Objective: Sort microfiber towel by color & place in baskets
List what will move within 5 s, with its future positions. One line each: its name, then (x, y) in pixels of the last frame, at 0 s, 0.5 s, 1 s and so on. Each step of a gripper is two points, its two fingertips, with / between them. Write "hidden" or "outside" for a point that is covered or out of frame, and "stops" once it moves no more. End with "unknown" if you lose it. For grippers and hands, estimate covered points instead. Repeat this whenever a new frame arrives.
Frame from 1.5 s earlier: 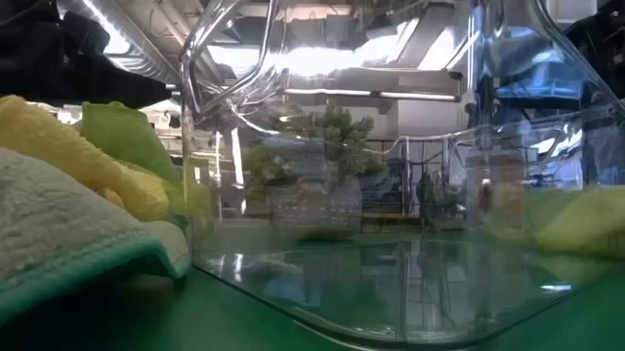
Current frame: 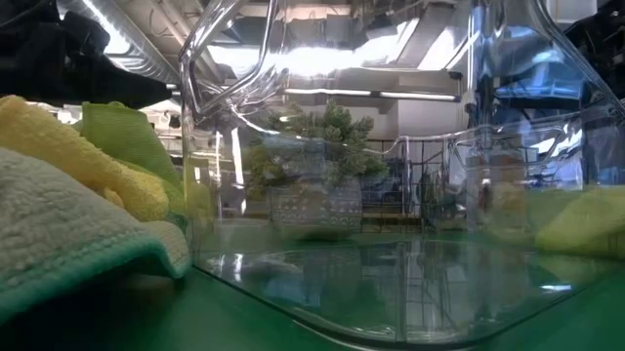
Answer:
left gripper: (172, 95)/(166, 90) (166, 99)/(167, 89) (159, 103)/(169, 89) (162, 85)/(176, 71) (171, 86)/(192, 73) (188, 126)/(219, 110) (191, 150)/(222, 135) (190, 170)/(219, 157) (191, 183)/(217, 173) (196, 185)/(213, 178) (200, 183)/(208, 180)

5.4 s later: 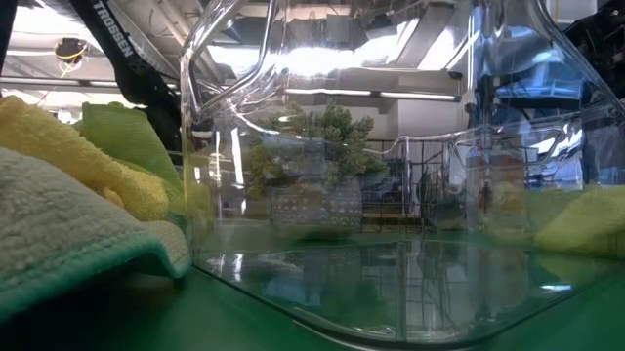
yellow towel: (195, 201) (203, 190) (216, 152) (230, 113) (192, 153) (188, 159) (188, 158) (193, 173) (198, 187) stops
left gripper: (201, 179)/(209, 176) (210, 144)/(217, 141) (213, 98)/(220, 96) (216, 52)/(223, 50) (193, 101)/(200, 98) (187, 110)/(194, 107) (189, 107)/(197, 104) (168, 97)/(187, 91) (147, 86)/(178, 79) (144, 97)/(163, 82) (142, 128)/(152, 114)

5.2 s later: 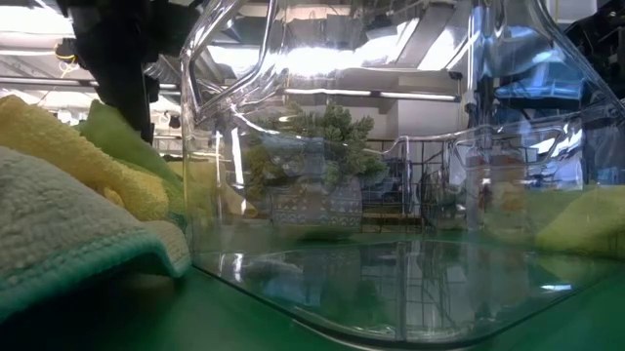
green towel: (127, 163) (125, 169) (128, 171) (149, 157) (238, 89) (300, 53) (329, 89) (354, 150) (363, 195) (366, 202) (367, 207)
left gripper: (140, 149)/(151, 142) (126, 163)/(135, 155) (129, 160)/(137, 155) (152, 138)/(158, 135) (231, 52)/(238, 51) (285, 0)/(293, 0) (309, 28)/(317, 27) (324, 86)/(334, 82) (312, 127)/(330, 119) (306, 107)/(328, 96) (300, 91)/(324, 77)
right gripper: (494, 94)/(500, 90) (494, 94)/(500, 90) (494, 94)/(500, 90) (494, 94)/(500, 90) (494, 94)/(500, 90) (494, 94)/(500, 90) (495, 92)/(502, 87) (497, 84)/(506, 78) (498, 70)/(510, 64) (499, 73)/(518, 62) (509, 84)/(537, 73)

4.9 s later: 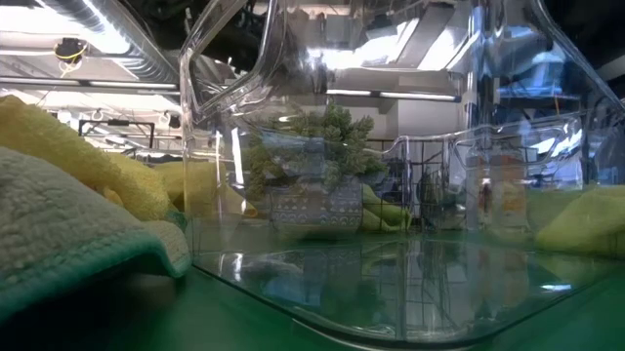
green towel: (580, 221) (580, 221) (580, 221) (580, 221) (563, 204) (485, 128) (450, 60) (423, 60) (385, 104) (373, 137) (378, 162)
left gripper: (301, 92)/(325, 78) (295, 88)/(320, 74) (295, 88)/(320, 74) (295, 88)/(320, 74) (295, 88)/(320, 75) (296, 91)/(320, 77) (297, 92)/(320, 78) (280, 85)/(306, 71) (253, 73)/(283, 59) (220, 70)/(251, 55) (182, 72)/(213, 58)
right gripper: (500, 78)/(525, 64) (547, 107)/(581, 105) (571, 180)/(607, 180) (587, 195)/(608, 196) (576, 164)/(585, 165) (499, 41)/(508, 41) (446, 0)/(456, 0) (409, 16)/(417, 16) (373, 42)/(381, 44) (358, 68)/(367, 69) (356, 95)/(368, 93)

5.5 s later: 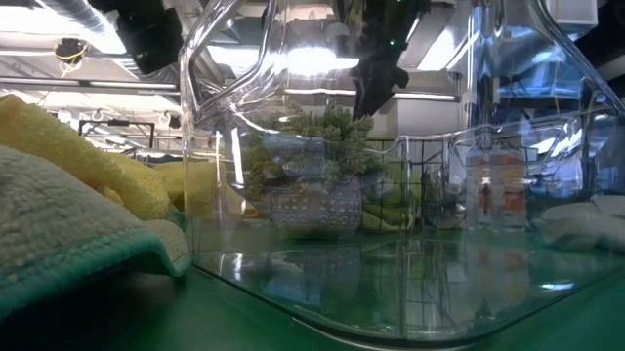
yellow towel: (72, 168) (72, 168) (72, 168) (72, 169) (72, 168) (95, 130) (179, 79) (225, 66) (197, 148) (200, 178) (204, 176)
left gripper: (145, 74)/(176, 60) (129, 121)/(151, 108) (113, 168)/(127, 156) (113, 185)/(127, 175) (116, 180)/(124, 176) (146, 80)/(154, 77) (172, 12)/(180, 12) (207, 0)/(215, 0) (200, 80)/(208, 77) (206, 150)/(215, 147) (215, 144)/(224, 140)
right gripper: (353, 121)/(369, 117) (379, 91)/(396, 85) (405, 60)/(424, 53) (436, 31)/(459, 23) (451, 25)/(473, 20) (486, 66)/(507, 60) (495, 83)/(517, 76) stops

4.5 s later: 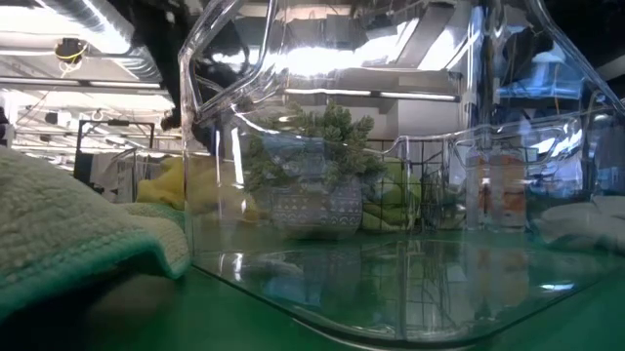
yellow towel: (200, 178) (204, 176) (214, 162) (207, 169) (203, 175) stops
gray towel: (587, 223) (587, 223) (587, 223) (587, 223) (587, 223) (587, 223) (587, 223) (587, 224) (575, 210) (542, 173) (509, 136)
left gripper: (206, 150)/(215, 147) (215, 144)/(224, 140) (236, 102)/(244, 98) (211, 129)/(220, 125) (190, 148)/(205, 142) (181, 132)/(204, 123) (191, 94)/(216, 85) (203, 92)/(226, 83) (206, 92)/(230, 83) (208, 92)/(232, 82) (210, 92)/(235, 81)
right gripper: (496, 86)/(518, 78) (496, 86)/(518, 78) (496, 86)/(518, 78) (496, 86)/(518, 78) (496, 86)/(518, 78) (495, 86)/(517, 78) (473, 82)/(501, 83) (480, 131)/(519, 138) (532, 185)/(571, 183) (522, 117)/(550, 117) (513, 49)/(528, 50)

